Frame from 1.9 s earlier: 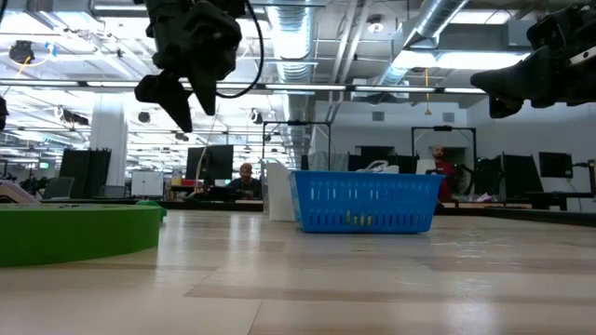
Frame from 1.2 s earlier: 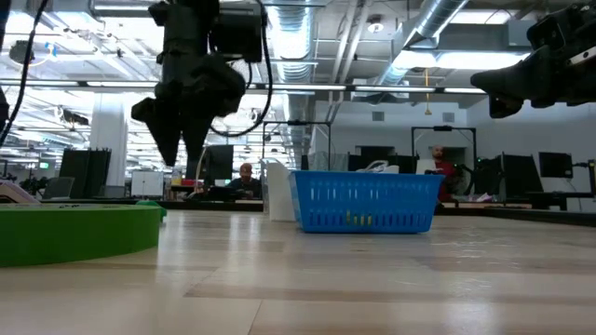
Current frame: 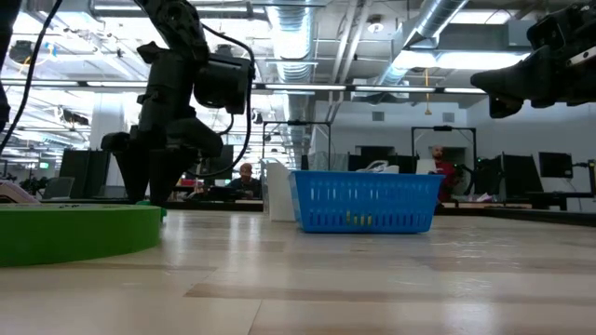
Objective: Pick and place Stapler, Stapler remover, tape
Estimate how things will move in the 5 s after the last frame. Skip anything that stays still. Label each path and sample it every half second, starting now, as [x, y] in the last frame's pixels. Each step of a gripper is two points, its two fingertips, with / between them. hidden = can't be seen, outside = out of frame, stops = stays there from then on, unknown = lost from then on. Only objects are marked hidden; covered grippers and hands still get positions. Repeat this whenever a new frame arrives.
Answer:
green staple remover: [151, 211] [149, 211] [151, 209] [205, 170] [259, 130] [284, 98] [305, 67] [321, 95] [358, 109] [369, 102] [368, 139]
robot's left gripper: [135, 207]/[154, 209] [142, 207]/[151, 209] [148, 206]/[154, 206] [183, 169]/[188, 167] [254, 128]/[259, 123] [284, 100]/[286, 95] [304, 60]/[303, 55] [319, 90]/[317, 86] [355, 111]/[355, 108] [365, 97]/[365, 94] [365, 130]/[365, 128]

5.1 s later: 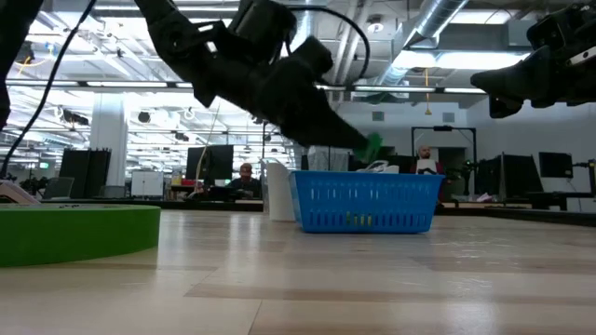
green staple remover: [368, 149] [373, 164] [365, 198] [359, 219] stops
robot's left gripper: [364, 143]/[364, 141] [364, 163]/[364, 162] [364, 163]/[364, 160] [340, 131]/[340, 123] [294, 125]/[294, 116] [242, 149]/[235, 143] [208, 165]/[200, 158] [189, 132]/[179, 121] [154, 142]/[142, 132] [145, 159]/[146, 151] [135, 164]/[142, 159]

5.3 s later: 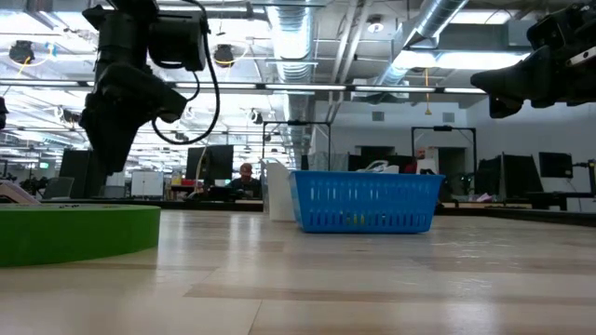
blue staple remover: hidden hidden hidden hidden hidden hidden hidden hidden [149, 158] [172, 115] [202, 75]
robot's left gripper: [108, 174]/[116, 171] [103, 174]/[110, 172] [92, 195]/[99, 194] [89, 210]/[94, 209] [90, 215]/[92, 216] [91, 215]/[92, 215] [92, 215]/[93, 215] [108, 205]/[109, 204] [143, 161]/[145, 157] [154, 134]/[156, 128] [195, 88]/[197, 79]

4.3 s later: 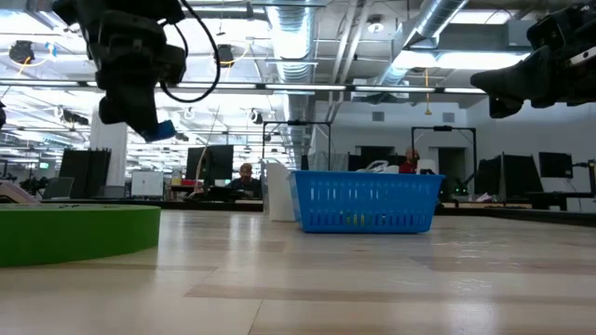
blue staple remover: [160, 131] [190, 91] [220, 51] [250, 28] [279, 10] [301, 47] [318, 97] [319, 134] hidden hidden hidden
robot's left gripper: [152, 138]/[154, 132] [176, 113]/[178, 105] [216, 60]/[218, 50] [253, 14]/[253, 4] [276, 15]/[275, 5] [303, 53]/[302, 44] [314, 108]/[314, 101] [314, 141]/[313, 134] [314, 144]/[314, 132] [306, 130]/[305, 110] [256, 86]/[261, 63]

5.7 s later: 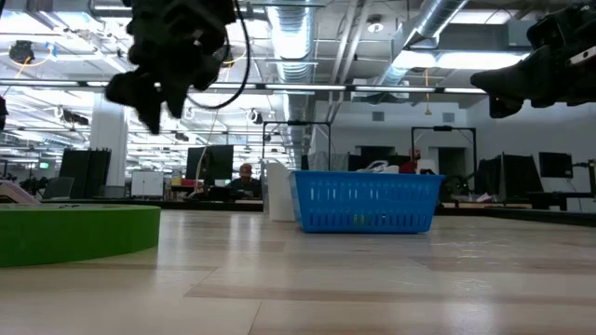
robot's left gripper: [156, 132]/[174, 117] [107, 153]/[134, 144] [57, 139]/[90, 138] [26, 180]/[66, 183] [10, 206]/[52, 205] [12, 206]/[35, 205] [30, 207]/[37, 207] [40, 206]/[40, 206] [81, 172]/[81, 172] [101, 156]/[101, 156] [72, 172]/[94, 166]

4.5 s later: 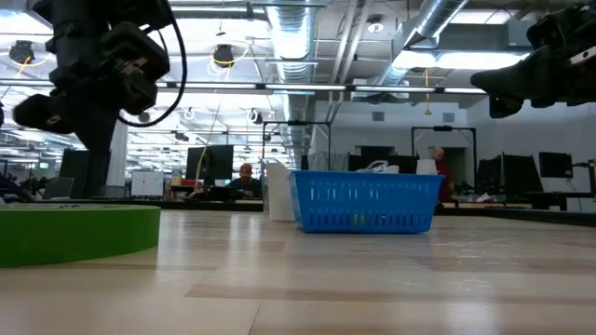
robot's left gripper: [101, 156]/[101, 156] [72, 172]/[94, 166] [88, 157]/[135, 141] [72, 178]/[119, 173] [12, 203]/[59, 210] outside/[37, 218] [12, 213]/[29, 216] [15, 213]/[28, 215] [36, 192]/[48, 193] [8, 162]/[41, 160] outside/[8, 168]

